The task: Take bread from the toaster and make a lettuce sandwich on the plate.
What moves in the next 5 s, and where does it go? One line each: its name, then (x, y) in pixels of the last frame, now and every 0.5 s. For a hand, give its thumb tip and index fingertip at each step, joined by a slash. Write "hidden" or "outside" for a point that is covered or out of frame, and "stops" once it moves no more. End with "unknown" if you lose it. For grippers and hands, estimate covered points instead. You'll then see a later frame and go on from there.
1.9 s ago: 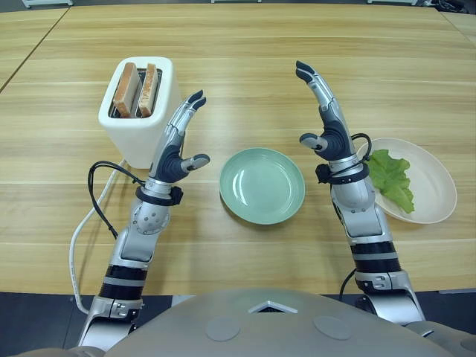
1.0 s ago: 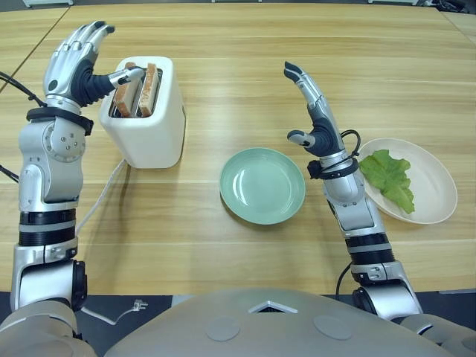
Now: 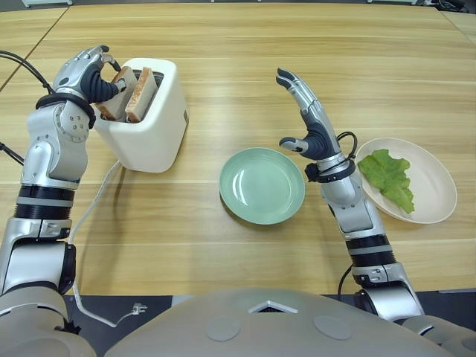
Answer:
bread slice: (120, 96) (120, 97) (118, 91) (129, 73) (202, 124) (249, 161) (254, 178) (251, 181) stops
green plate: (262, 186) (262, 186) (262, 186) (262, 186) (262, 186) (259, 185) (251, 182) stops
lettuce leaf: (388, 178) (388, 178) (388, 178) (388, 178) (388, 178) (388, 179) (390, 181) (382, 174) (297, 154) (274, 167) (251, 180)
hand on the left: (124, 85)/(119, 69) (129, 85)/(113, 69) (121, 82)/(113, 67) (130, 51)/(124, 35) (197, 104)/(200, 92) (242, 134)/(247, 131) (254, 130)/(253, 145) (244, 80)/(249, 90) (205, 34)/(203, 23) (177, 57)/(163, 36) (149, 80)/(122, 49)
hand on the right: (280, 142)/(278, 70) (274, 146)/(273, 71) (273, 146)/(272, 71) (284, 143)/(286, 72) (344, 134)/(362, 88) (381, 142)/(403, 116) (380, 178)/(391, 164) (374, 167)/(372, 151) (294, 153)/(283, 132) (276, 157)/(264, 121) (257, 161)/(244, 110)

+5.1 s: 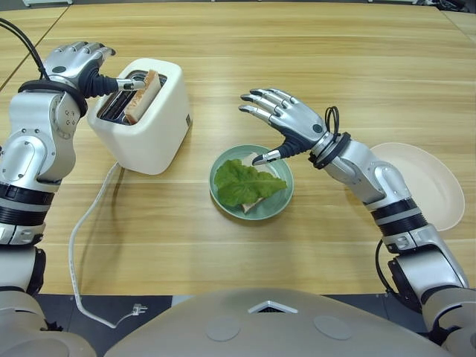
bread slice: (251, 181) (251, 181) (251, 181) (251, 181) (251, 181) (250, 180) (247, 178) (244, 173) (243, 167) (244, 164) (246, 159)
bread slice: (144, 99) (140, 95) (145, 82) (189, 61) (234, 129) (250, 167) (251, 173) (245, 169) (243, 164) (245, 158) (249, 152)
green plate: (251, 182) (251, 182) (251, 182) (251, 182) (251, 182) (250, 182) (246, 179) (243, 175) (241, 168) (241, 165) (244, 160)
lettuce leaf: (246, 183) (246, 183) (246, 183) (246, 183) (246, 183) (245, 183) (242, 178) (238, 171) (237, 164) (238, 161) (240, 156)
hand on the left: (144, 85)/(114, 52) (144, 88)/(126, 58) (151, 76)/(142, 52) (186, 36)/(179, 26) (226, 107)/(221, 97) (247, 146)/(246, 137) (252, 154)/(253, 143) (250, 133)/(252, 122) (242, 42)/(246, 25) (210, 123)/(214, 107) (189, 186)/(197, 175)
hand on the right: (254, 162)/(240, 108) (256, 160)/(245, 108) (259, 156)/(251, 107) (270, 143)/(267, 92) (299, 115)/(306, 63) (299, 124)/(298, 72) (293, 172)/(262, 120) (278, 218)/(247, 186) (271, 212)/(245, 180) (271, 209)/(254, 190) (283, 196)/(269, 177)

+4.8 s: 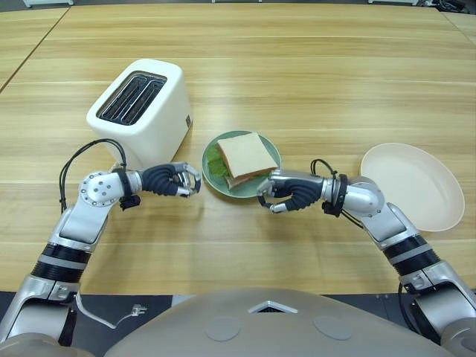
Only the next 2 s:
bread slice: (244, 163) (249, 153) (253, 144) (255, 140) (255, 140)
bread slice: (247, 156) (252, 147) (256, 137) (258, 133) (258, 133)
green plate: (242, 164) (246, 154) (251, 143) (253, 138) (253, 138)
lettuce leaf: (238, 160) (243, 151) (247, 141) (249, 138) (249, 138)
hand on the left: (190, 193)/(197, 190) (187, 175)/(197, 154) (183, 156)/(197, 118) (183, 148)/(188, 95) (189, 141)/(187, 86)
hand on the right: (272, 209)/(264, 205) (298, 176)/(276, 135) (324, 142)/(288, 66) (330, 130)/(314, 39) (320, 134)/(322, 47)

